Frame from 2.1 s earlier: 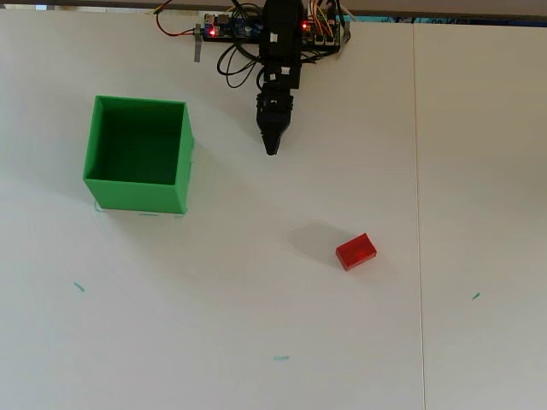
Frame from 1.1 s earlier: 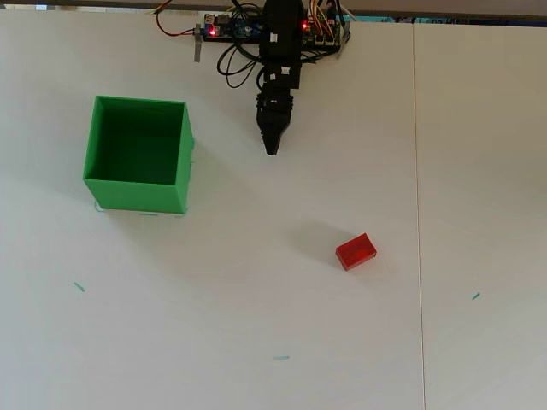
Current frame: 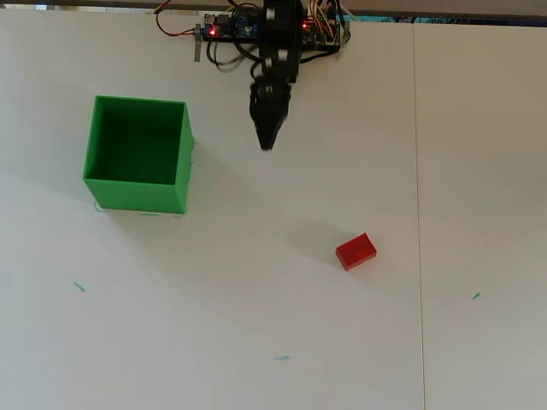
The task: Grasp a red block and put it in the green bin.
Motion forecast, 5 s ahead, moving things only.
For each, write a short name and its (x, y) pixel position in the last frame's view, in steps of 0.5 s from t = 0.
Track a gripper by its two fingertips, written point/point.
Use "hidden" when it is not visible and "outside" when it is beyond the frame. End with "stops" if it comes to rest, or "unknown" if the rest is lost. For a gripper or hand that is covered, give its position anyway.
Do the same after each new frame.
black robot gripper: (264, 149)/(268, 149) (287, 177)/(291, 177) (324, 218)/(352, 223) (331, 211)/(355, 224) (331, 218)/(351, 234) (329, 234)/(347, 249) (336, 236)/(354, 250) (344, 238)/(362, 251) (347, 240)/(364, 254) (346, 242)/(363, 258) (345, 244)/(362, 262)

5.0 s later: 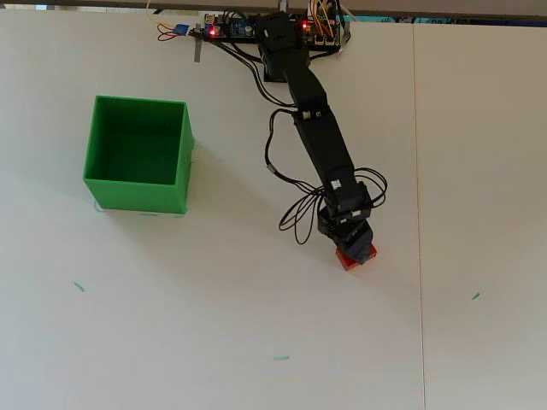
red block: (356, 252) (355, 251) (338, 245) (265, 215) (180, 178) (163, 151) (149, 144) (156, 178) (159, 184) stops
black robot gripper: (345, 244)/(362, 262) (350, 247)/(364, 267) (334, 244)/(343, 263) (262, 214)/(265, 231) (179, 177)/(175, 193) (163, 152)/(157, 166) (147, 135)/(137, 149) (146, 129)/(133, 143) (174, 135)/(177, 142) (233, 115)/(243, 120) (259, 105)/(271, 107)

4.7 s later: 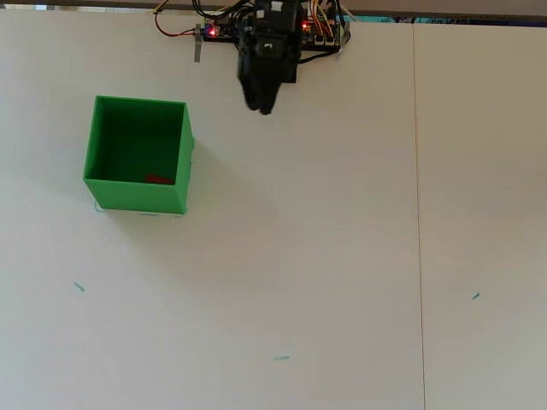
black robot gripper: (253, 108)/(266, 113) (262, 103)/(274, 104) (268, 119)/(277, 119) (272, 142)/(278, 142) (276, 158)/(279, 158) stops

